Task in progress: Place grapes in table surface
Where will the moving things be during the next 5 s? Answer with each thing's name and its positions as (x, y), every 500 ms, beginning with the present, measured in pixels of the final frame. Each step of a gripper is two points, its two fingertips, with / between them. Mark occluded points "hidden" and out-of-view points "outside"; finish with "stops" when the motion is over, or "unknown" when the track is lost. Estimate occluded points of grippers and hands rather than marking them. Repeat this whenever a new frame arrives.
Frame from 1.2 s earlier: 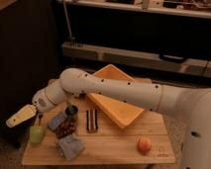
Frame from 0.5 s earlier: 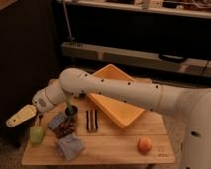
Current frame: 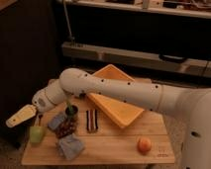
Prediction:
robot's right gripper: (10, 123)/(31, 107) (10, 124)/(31, 107) (12, 124)/(32, 107) (35, 125)/(55, 109) (38, 125)/(59, 109) (36, 131)/(58, 116) (42, 136)/(63, 123) (49, 141)/(69, 129) (56, 134)/(76, 125) (58, 132)/(78, 122) (57, 132)/(77, 122)

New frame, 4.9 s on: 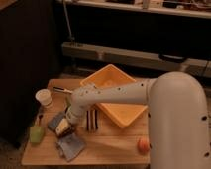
bunch of dark red grapes: (66, 130) (63, 133) (62, 135) (67, 130) (78, 114) (92, 99) (105, 99) (108, 106) (109, 115) (101, 130) (94, 141)
robot's right gripper: (58, 132)/(78, 123) (57, 129)/(67, 123) (60, 128)/(62, 127) (64, 123)/(65, 122) (74, 106)/(75, 105) (91, 86)/(92, 85) (103, 90)/(104, 89) (107, 92)/(108, 92) (105, 104)/(106, 104) (97, 120)/(98, 119) (86, 134)/(88, 133)

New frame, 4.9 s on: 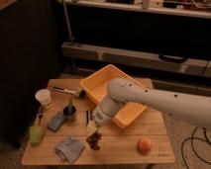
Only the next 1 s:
bunch of dark red grapes: (94, 141) (91, 142) (93, 150)
robot's right gripper: (89, 132)/(90, 131) (82, 139)/(90, 132) (85, 145)/(99, 138)

